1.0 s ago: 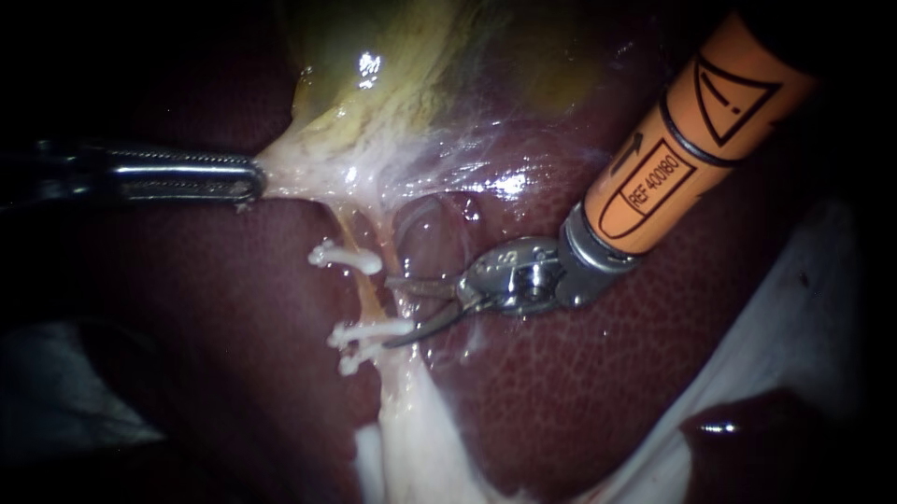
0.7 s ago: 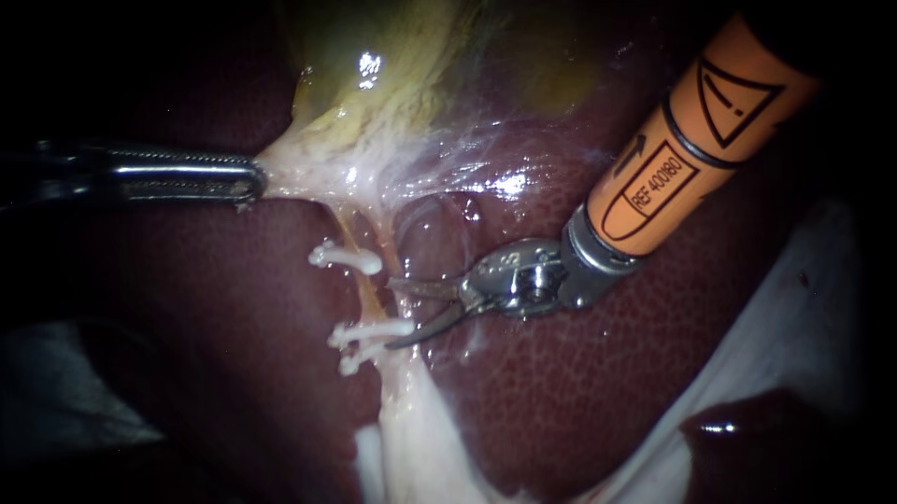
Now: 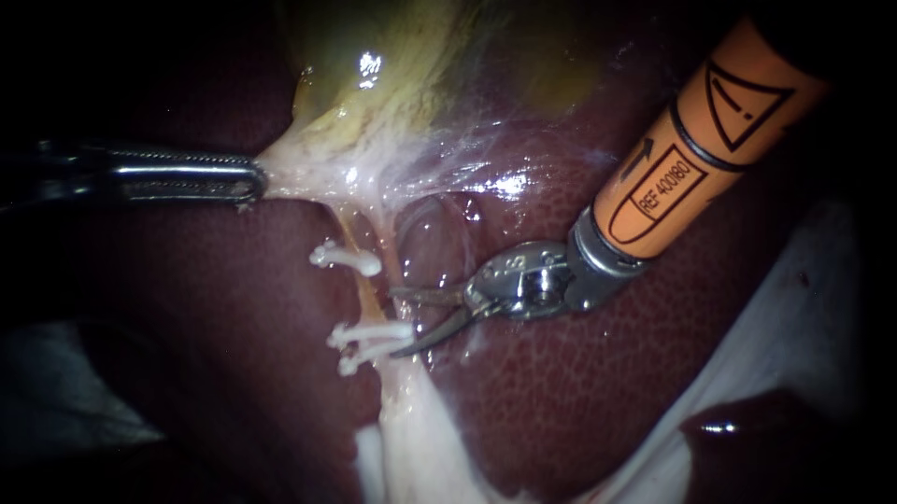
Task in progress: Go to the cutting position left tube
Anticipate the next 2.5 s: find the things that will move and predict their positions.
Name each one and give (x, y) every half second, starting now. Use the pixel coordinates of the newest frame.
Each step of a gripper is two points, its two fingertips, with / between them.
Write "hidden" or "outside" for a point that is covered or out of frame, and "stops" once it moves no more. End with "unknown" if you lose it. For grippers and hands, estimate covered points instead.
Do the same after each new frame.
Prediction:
tube with white clips: (366, 290) (366, 290) (362, 290) (352, 291) stops
right gripper: (391, 291)/(390, 354) (376, 297)/(376, 358) (339, 288)/(342, 349) (301, 287)/(306, 343) (287, 279)/(289, 335) (279, 288)/(278, 342)

